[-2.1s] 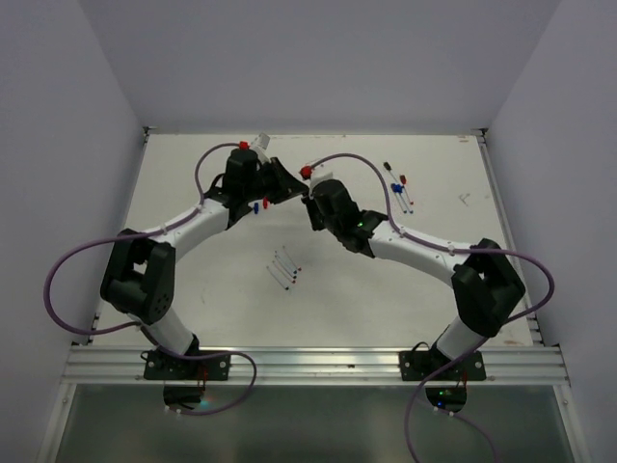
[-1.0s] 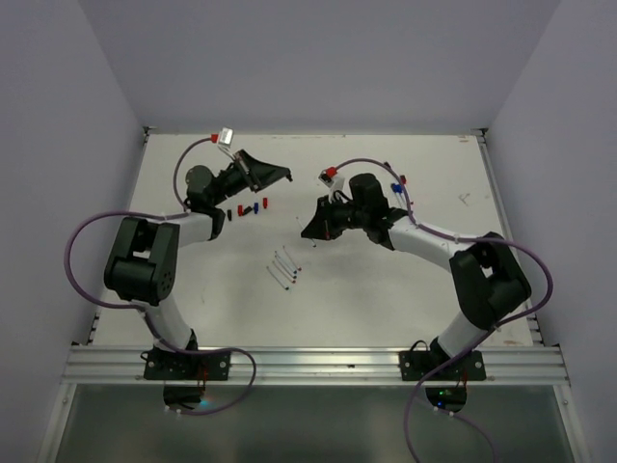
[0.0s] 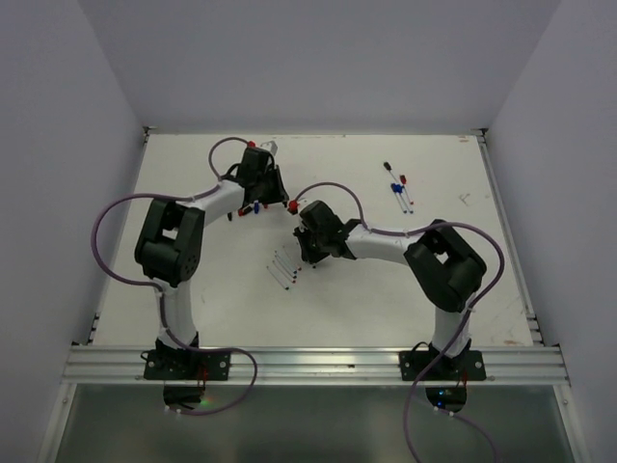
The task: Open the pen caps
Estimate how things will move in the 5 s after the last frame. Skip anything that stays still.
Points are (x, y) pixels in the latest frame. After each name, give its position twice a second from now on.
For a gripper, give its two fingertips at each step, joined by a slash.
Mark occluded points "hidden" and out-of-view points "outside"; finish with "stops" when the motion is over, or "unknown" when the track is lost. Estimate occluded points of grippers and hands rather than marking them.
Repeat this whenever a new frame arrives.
white pen with black end: (306, 255) (299, 253) (295, 256) (293, 258) (290, 262) stops
black pen cap: (285, 203) (279, 204) (273, 204) stops
white pen with black end: (278, 278) (277, 278) (277, 279) (268, 284) stops
white pen with red end: (283, 272) (283, 273) (279, 275) (273, 279) stops
white pen with black end: (284, 267) (284, 268) (280, 270) (274, 275) stops
white pen with red end: (291, 258) (290, 259) (285, 263) (280, 266) stops
robot's left gripper: (285, 198)/(287, 198) (278, 201)/(280, 201) (271, 198)/(274, 198) (269, 198)/(272, 198) (266, 198)/(275, 198) (267, 180)/(278, 180) (270, 169)/(285, 168) (277, 167)/(292, 167) (277, 168)/(292, 167) stops
robot's right gripper: (304, 257)/(305, 257) (299, 255)/(301, 254) (291, 259)/(297, 256) (288, 261)/(298, 254) (291, 259)/(301, 252) (303, 227)/(331, 214) (372, 190)/(399, 187) (390, 194)/(404, 194) (390, 202)/(402, 202) stops

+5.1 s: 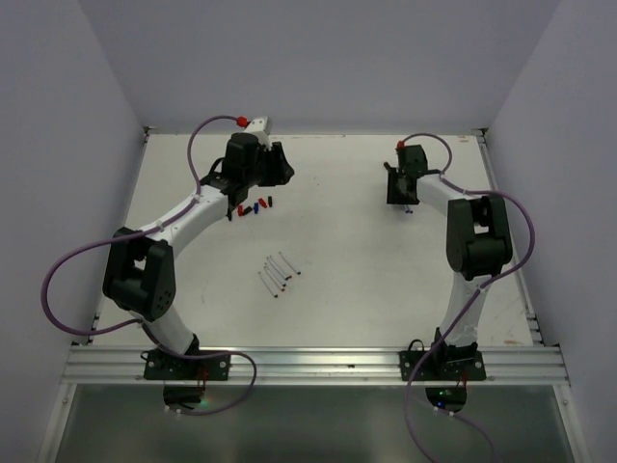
white pen with blue end: (400, 199) (401, 199) (401, 199) (401, 199) (396, 199) (373, 201) (336, 209) (316, 213) (314, 208) stops
blue pen cap: hidden hidden hidden hidden hidden hidden (331, 195) (310, 200) (307, 195) stops
robot's left gripper: (278, 172)/(293, 171) (278, 172)/(293, 171) (279, 172)/(293, 171) (279, 173)/(294, 172) (283, 177)/(297, 177) (294, 186)/(305, 184) (306, 188)/(314, 185) stops
robot's right gripper: (391, 201)/(403, 202) (393, 203)/(403, 203) (395, 201)/(407, 202) (395, 205)/(406, 205) (397, 202)/(398, 202) (371, 208)/(372, 208) (330, 212)/(330, 212) (319, 217)/(319, 217) (314, 207)/(314, 206) stops

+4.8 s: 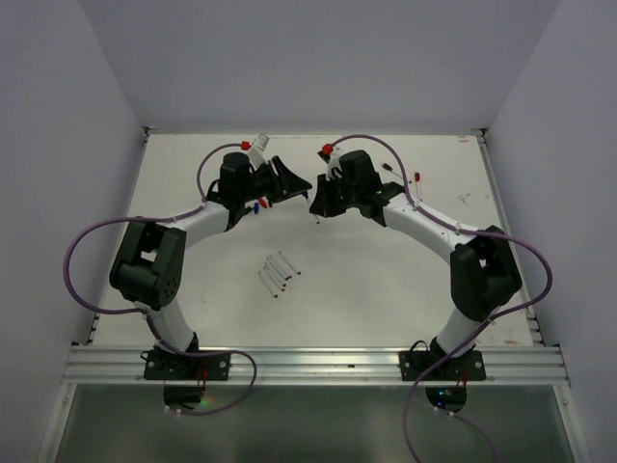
white pen with blue end: (311, 206) (311, 205) (312, 206) (312, 208) (308, 208) (305, 206) (305, 207) (304, 220) (305, 238) (302, 251) (299, 260)
blue pen cap: (306, 194) (306, 192) (307, 192) (307, 193) (305, 194) hidden (298, 192) (277, 184) (267, 177) (280, 186) (287, 196)
robot's left gripper: (305, 189)/(311, 185) (306, 187)/(311, 184) (308, 188)/(310, 187) (310, 190)/(310, 189) (304, 186)/(305, 186) (303, 187)/(304, 187) (296, 186)/(296, 186) (258, 166)/(259, 165) (267, 176)/(268, 175) (280, 187)/(281, 186) (287, 193)/(288, 193)
robot's right gripper: (312, 210)/(312, 209) (312, 208)/(313, 208) (312, 207)/(313, 207) (305, 210)/(316, 206) (305, 207)/(306, 207) (307, 206)/(308, 205) (302, 206)/(302, 206) (303, 232)/(304, 231) (310, 249)/(310, 249) (300, 256)/(301, 256) (291, 261)/(300, 255)

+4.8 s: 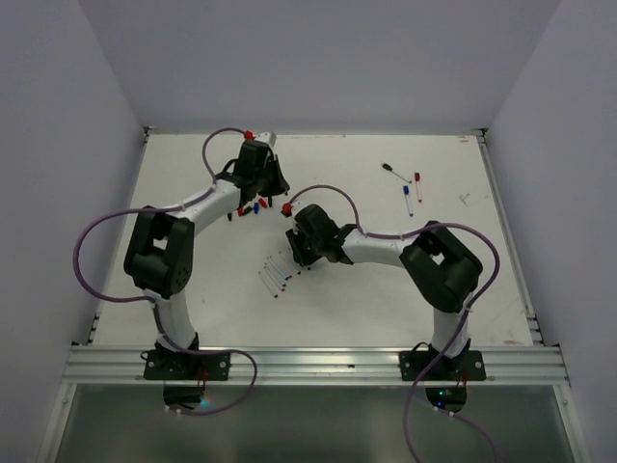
white pen with blue end: (408, 201) (408, 201) (408, 201) (408, 201) (408, 201) (408, 201) (407, 200) (398, 199) (366, 200) (332, 203) (329, 204)
blue pen cap: (406, 190) (406, 190) (406, 190) hidden hidden hidden hidden hidden (362, 187) (326, 189) (322, 191)
robot's left gripper: (286, 187)/(287, 187) (287, 196)/(288, 196) (287, 195)/(288, 195) (283, 197)/(284, 197) (278, 196)/(285, 197) (279, 193)/(287, 193) (290, 162)/(300, 162) (293, 176)/(303, 176) (312, 185)/(321, 184) stops
robot's right gripper: (294, 259)/(299, 256) (294, 250)/(308, 242) (355, 202)/(373, 201) (390, 190)/(408, 193) (393, 190)/(411, 192) (396, 193)/(413, 196) (398, 203)/(413, 205) (405, 206)/(406, 206) (354, 199)/(355, 199) (334, 210)/(334, 209) (330, 210)/(331, 210)

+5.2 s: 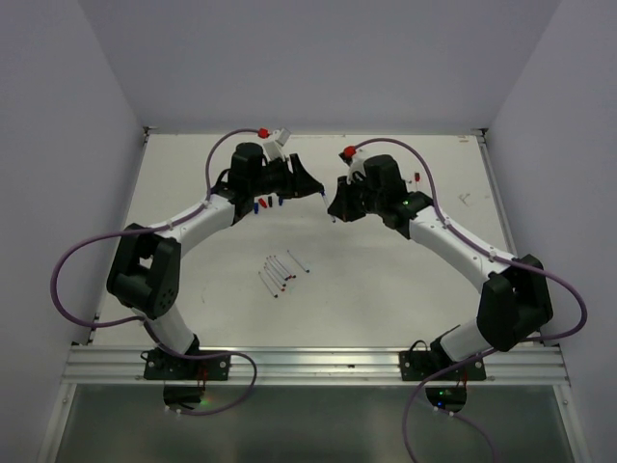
white pen with blue end: (328, 205) (320, 204) (323, 201) (324, 201) (325, 201) (321, 201) (318, 202) hidden hidden (315, 213) (308, 216)
blue pen cap: (321, 191) (315, 191) (319, 187) (320, 187) (321, 187) (318, 187) (315, 187) hidden hidden (310, 200) (303, 200)
robot's left gripper: (313, 188)/(323, 187) (321, 188)/(328, 186) (322, 186)/(328, 185) (322, 186)/(328, 185) (325, 184)/(326, 184) (324, 185)/(324, 185) (318, 187)/(319, 187) (317, 187)/(317, 187) (310, 193)/(310, 193) (313, 195)/(313, 195) (305, 196)/(305, 196)
robot's right gripper: (330, 210)/(330, 210) (323, 210)/(323, 210) (326, 206)/(327, 206) (326, 206)/(326, 206) (326, 206)/(326, 206) (320, 207)/(323, 206) (315, 208)/(316, 208) (307, 207)/(308, 206) (309, 212)/(311, 211) (312, 213)/(314, 212) (300, 217)/(302, 217)

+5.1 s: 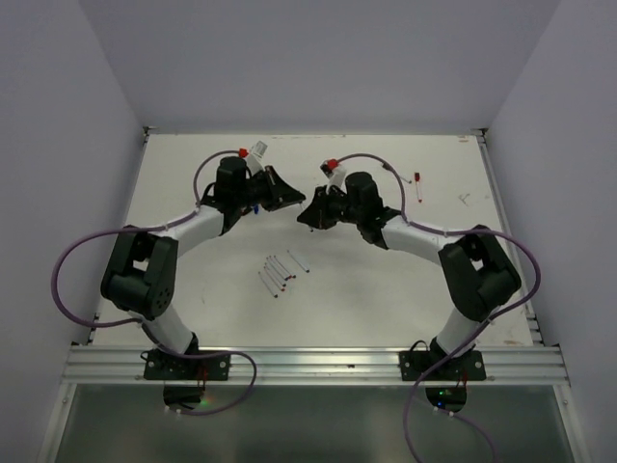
white pen with blue end: (307, 217) (312, 234) (314, 251) stops
blue pen cap: (301, 200) (269, 178) (288, 191) (296, 191) (296, 198) (295, 200) (294, 202) hidden hidden (297, 202) (297, 202)
robot's left gripper: (301, 195)/(301, 195) (269, 175)/(270, 175) (289, 190)/(290, 190) (297, 190)/(298, 190) (299, 197)/(300, 197) (294, 199)/(296, 199) (288, 200)/(296, 201) (287, 200)/(302, 201) (287, 205)/(302, 205) (301, 176)/(316, 176) (309, 175)/(324, 176)
robot's right gripper: (299, 219)/(301, 218) (316, 241)/(318, 240) (312, 254)/(314, 253) (304, 257)/(312, 252) (328, 216)/(340, 213) (358, 173)/(371, 172) (376, 167)/(388, 167) (356, 178)/(367, 179) (328, 188)/(338, 188) (373, 150)/(386, 150) (388, 174)/(403, 174)

